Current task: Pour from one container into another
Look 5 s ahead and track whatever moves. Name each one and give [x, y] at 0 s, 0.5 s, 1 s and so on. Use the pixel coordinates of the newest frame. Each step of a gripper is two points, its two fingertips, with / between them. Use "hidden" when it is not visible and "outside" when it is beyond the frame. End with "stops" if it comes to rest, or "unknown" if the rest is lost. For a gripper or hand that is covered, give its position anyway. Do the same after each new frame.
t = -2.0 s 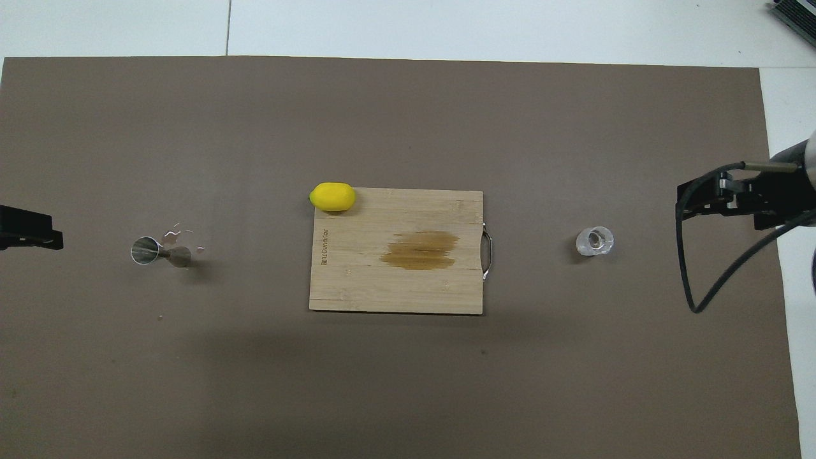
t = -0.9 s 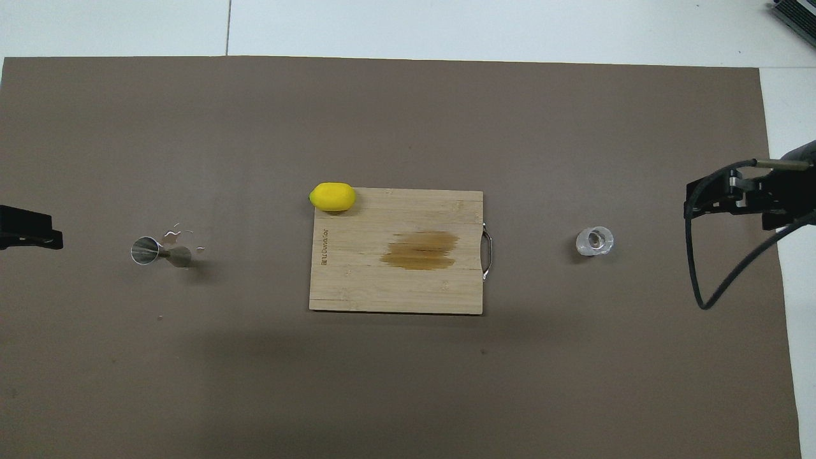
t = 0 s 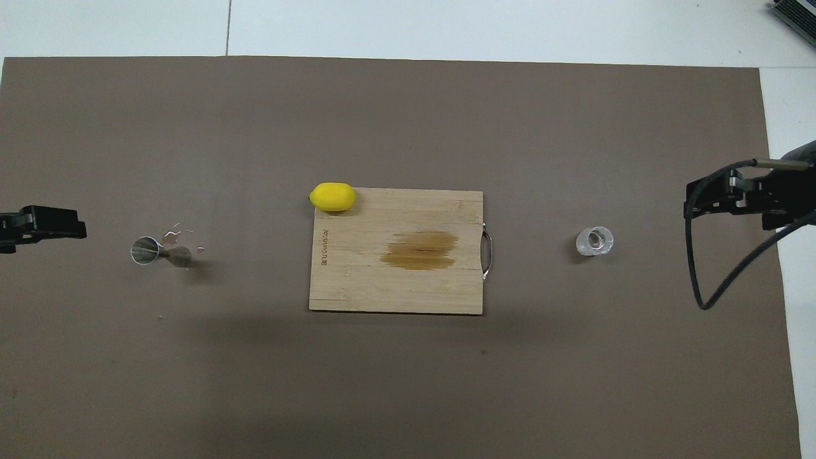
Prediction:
robot's left gripper: [77, 229]/[10, 243] [85, 232]/[20, 246] [95, 238]/[31, 252] [110, 255]/[45, 266] [106, 254]/[43, 266] [114, 238]/[62, 244] [95, 241]/[54, 220] [82, 244]/[61, 200] [71, 243]/[52, 199] [97, 246]/[86, 200] [110, 249]/[104, 205]
robot's right gripper: [764, 221]/[689, 211] [764, 221]/[689, 211] [764, 221]/[689, 211] [780, 221]/[706, 209] stops

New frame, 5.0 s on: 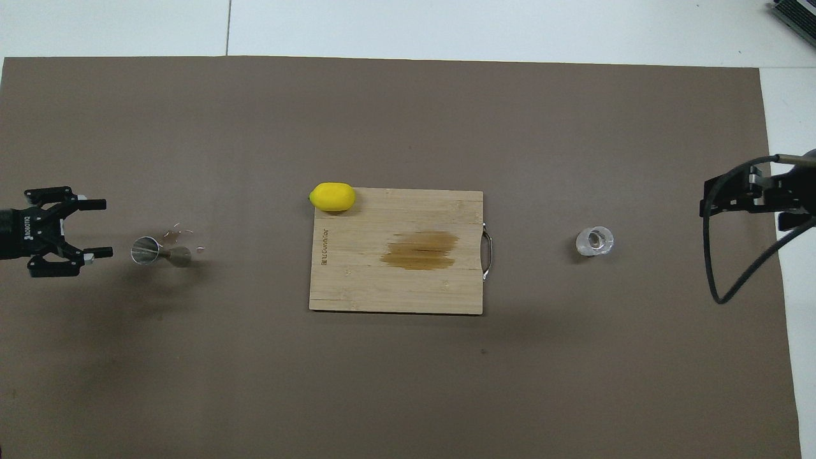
robot's left gripper: [110, 248]/[104, 205] [113, 257]/[109, 210] [116, 264]/[113, 214] [130, 271]/[127, 223] [146, 272]/[142, 225] [149, 277]/[148, 228] [150, 279]/[149, 230] [152, 279]/[150, 230] stops

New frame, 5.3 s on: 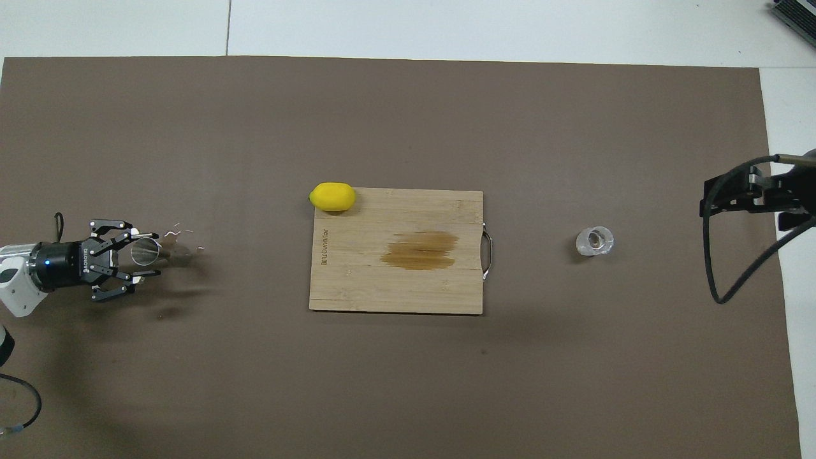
metal jigger: [161, 252] [161, 252] [161, 252] [162, 252] [170, 247] [198, 237] [250, 225] [319, 219] [381, 218] [411, 223] [426, 231]
robot's left gripper: [156, 271]/[155, 236] [157, 266]/[156, 237] [158, 264]/[157, 237] [158, 264]/[157, 237] [164, 260]/[163, 233] [195, 247]/[197, 219] [244, 237]/[248, 208] [335, 219]/[337, 191] [385, 223]/[384, 196] [435, 227]/[430, 200] [437, 239]/[431, 212]
robot's right gripper: [779, 221]/[705, 209] [779, 221]/[705, 209] [779, 221]/[705, 209] [780, 221]/[705, 209] [780, 222]/[705, 209] [777, 218]/[707, 203] [775, 220]/[707, 201] [773, 225]/[707, 196] [753, 229]/[709, 182] [717, 236]/[692, 189] [673, 243]/[655, 199]

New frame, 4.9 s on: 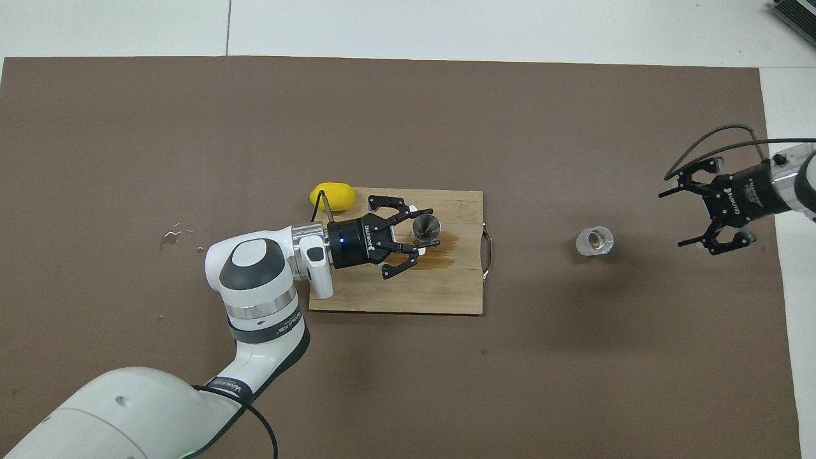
small clear glass: [594, 241] [594, 241] [594, 241] [594, 241] [594, 241] [594, 241] [594, 241] [598, 241] [593, 228] [569, 210] [514, 193]
robot's left gripper: [438, 238]/[432, 211] [435, 240]/[428, 213] [434, 242]/[427, 216] [434, 242]/[427, 216] [434, 240]/[427, 213] [433, 249]/[422, 211] [427, 251]/[412, 205] [412, 248]/[397, 202] [392, 257]/[378, 210] [351, 261]/[340, 212] [264, 272]/[258, 217]
robot's right gripper: [680, 241]/[661, 197] [646, 255]/[627, 216] [625, 252]/[604, 215] [612, 252]/[591, 215] [611, 251]/[585, 217] [605, 256]/[576, 225] [603, 259]/[573, 229] [596, 255]/[579, 238] [592, 241]/[579, 220] [559, 227]/[550, 202] [506, 212]/[503, 186]

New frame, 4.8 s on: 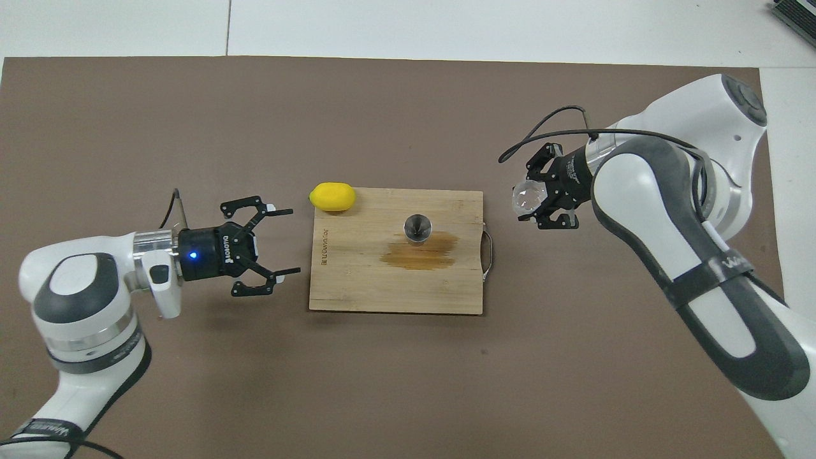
small clear glass: [529, 198] [486, 190] [455, 191] [445, 197] [441, 204] [438, 206] hidden hidden hidden hidden [428, 214]
robot's left gripper: [299, 264]/[291, 211] [194, 301]/[196, 242] [89, 311]/[99, 247] [36, 311]/[47, 245] [7, 296]/[10, 231] [8, 285]/[5, 222] [18, 285]/[2, 227] [53, 286]/[19, 241] [62, 287]/[13, 258] [54, 278]/outside [60, 255]/outside
robot's right gripper: [522, 217]/[517, 191] [484, 207]/[483, 180] [450, 212]/[450, 185] [445, 215]/[445, 188] [446, 217]/[444, 190] [444, 215]/[441, 188] [442, 216]/[437, 189] stops

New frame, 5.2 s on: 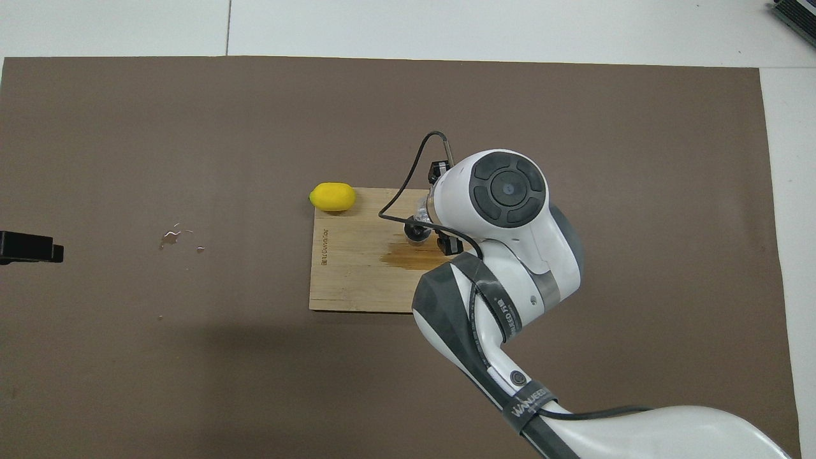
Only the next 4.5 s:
small clear glass: [428, 214] [459, 200] [516, 199] [581, 216] [611, 237] stops
robot's left gripper: [54, 253]/outside [48, 253]/outside [45, 247]/outside [69, 225]/[6, 230] [77, 231]/[13, 234] [78, 232]/[14, 235] [78, 230]/[14, 234] [78, 227]/[14, 234] [76, 226]/[12, 234] [82, 230]/[17, 236]
robot's right gripper: [438, 224]/[434, 196] [453, 219]/[453, 192] [506, 213]/[509, 189] [567, 231]/[569, 208] [599, 251]/[597, 228] [603, 255]/[600, 222] [633, 250]/[630, 203] [660, 271]/[632, 229] [650, 245]/[597, 227] [705, 220]/[639, 201]

